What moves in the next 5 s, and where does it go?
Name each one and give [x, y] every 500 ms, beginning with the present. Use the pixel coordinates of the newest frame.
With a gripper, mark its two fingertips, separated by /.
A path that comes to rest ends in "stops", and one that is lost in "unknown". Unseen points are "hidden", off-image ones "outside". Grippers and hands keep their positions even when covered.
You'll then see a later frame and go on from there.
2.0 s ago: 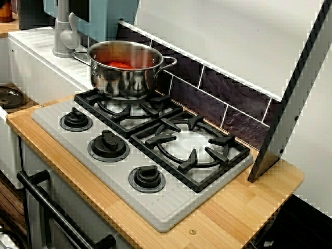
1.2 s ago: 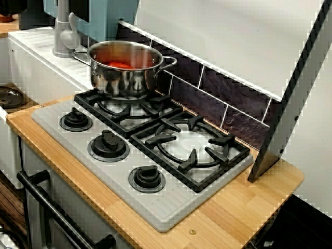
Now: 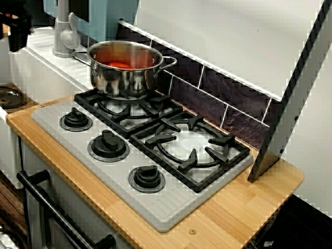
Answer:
black robot gripper: [0, 44]/[14, 51] [7, 53]/[27, 60] [15, 71]/[34, 79] [19, 93]/[39, 100] [22, 102]/[41, 108] [26, 102]/[46, 108] [32, 105]/[52, 111] [34, 109]/[55, 115] [33, 115]/[54, 120] [36, 117]/[51, 121] [40, 118]/[46, 119]

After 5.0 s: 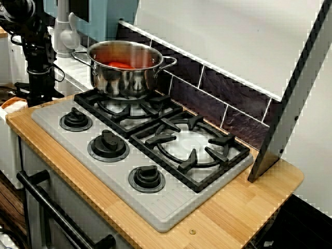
orange pot: [24, 114] [23, 107] [23, 101] [22, 93] [22, 86] [26, 73] [32, 61] [41, 47] [49, 39] [55, 29] [63, 28]
white and orange toy sushi: [16, 110] [15, 105] [14, 99] [13, 92] [12, 84] [16, 70] [20, 57] [29, 43] [37, 33] [43, 22] [51, 21]
black robot gripper: [40, 118]/[46, 119] [39, 110]/[44, 112] [37, 102]/[43, 105] [35, 93]/[42, 97] [34, 82]/[43, 87] [38, 67]/[48, 72] [43, 53]/[53, 58] [52, 39]/[63, 44] [60, 30]/[71, 35] [65, 19]/[77, 25] [74, 18]/[86, 24]

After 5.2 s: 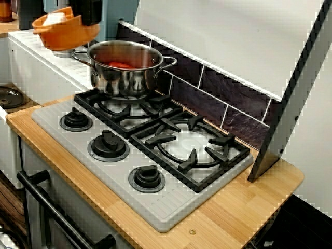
orange pot: [66, 29] [79, 40] [99, 55] [126, 77] [149, 96] [165, 105] [178, 111] [185, 120] [190, 123] [192, 124] [194, 125]
white and orange toy sushi: [55, 22] [67, 32] [86, 47] [113, 70] [137, 89] [153, 100] [167, 105] [173, 115] [178, 118] [182, 119] [185, 119]
black robot gripper: [77, 18]/[89, 25] [90, 30]/[102, 38] [109, 48]/[121, 57] [139, 75]/[149, 85] [165, 99]/[175, 108] [182, 112]/[191, 121] [196, 119]/[204, 127] [202, 130]/[209, 138] [206, 134]/[215, 143] [201, 131]/[220, 145] [196, 128]/[222, 146]

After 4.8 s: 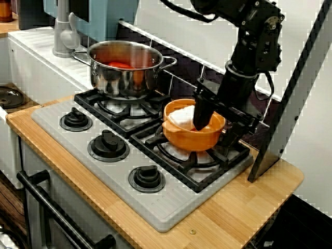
black robot gripper: [198, 129]/[223, 146] [193, 123]/[221, 142] [187, 105]/[218, 123] [180, 100]/[209, 117] [172, 94]/[201, 110] [167, 100]/[195, 116] [166, 101]/[195, 118] [169, 102]/[197, 119] [171, 103]/[200, 120] [174, 104]/[203, 121] [174, 106]/[201, 123]

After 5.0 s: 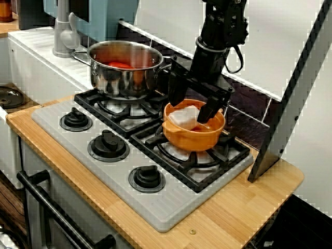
white and orange toy sushi: [185, 119] [185, 119] [183, 117] [181, 116] [181, 116] [181, 115] [180, 109] [180, 99] [174, 88] [163, 72] [153, 56]
black robot gripper: [174, 106]/[201, 123] [171, 106]/[197, 124] [170, 108]/[196, 126] [171, 111]/[192, 127] [172, 112]/[189, 125] [172, 111]/[189, 124] [171, 104]/[190, 116] [171, 92]/[190, 103] [166, 81]/[185, 91] [154, 64]/[175, 74] [143, 48]/[164, 58]

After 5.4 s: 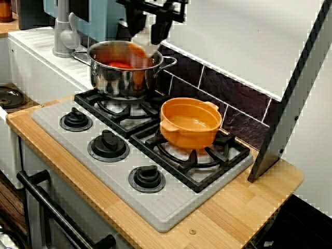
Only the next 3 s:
white and orange toy sushi: [144, 44] [131, 35] [122, 27] [122, 22] stops
black robot gripper: [134, 35]/[156, 44] [121, 29]/[142, 37] [111, 22]/[132, 29] [112, 18]/[133, 24] stops

